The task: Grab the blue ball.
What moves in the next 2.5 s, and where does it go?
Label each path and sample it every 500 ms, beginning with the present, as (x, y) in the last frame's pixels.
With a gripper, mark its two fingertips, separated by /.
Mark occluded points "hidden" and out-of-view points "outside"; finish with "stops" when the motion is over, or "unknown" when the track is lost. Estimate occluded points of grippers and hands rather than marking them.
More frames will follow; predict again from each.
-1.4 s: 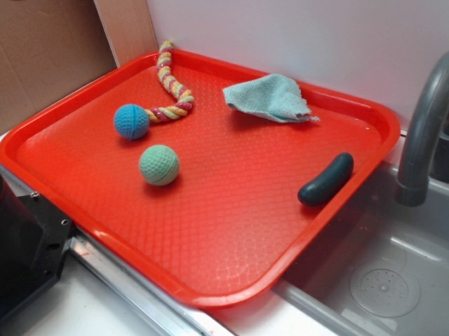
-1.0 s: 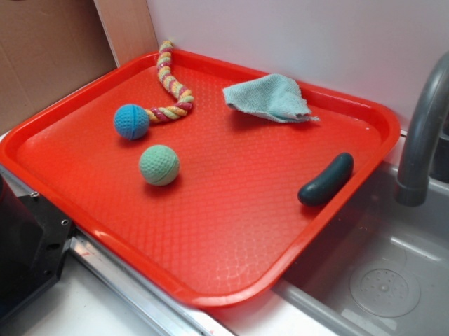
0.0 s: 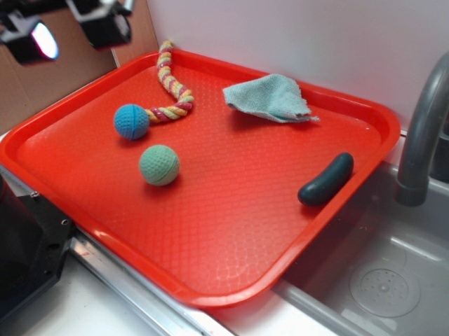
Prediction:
blue ball: (131, 122) (131, 122) (131, 123) (134, 123) (138, 119) (136, 75)
robot's right gripper: (54, 59)/(114, 45) (103, 96)/(154, 86) (119, 121)/(167, 116) (131, 124)/(162, 122) (134, 122)/(158, 121) (139, 75)/(163, 73)

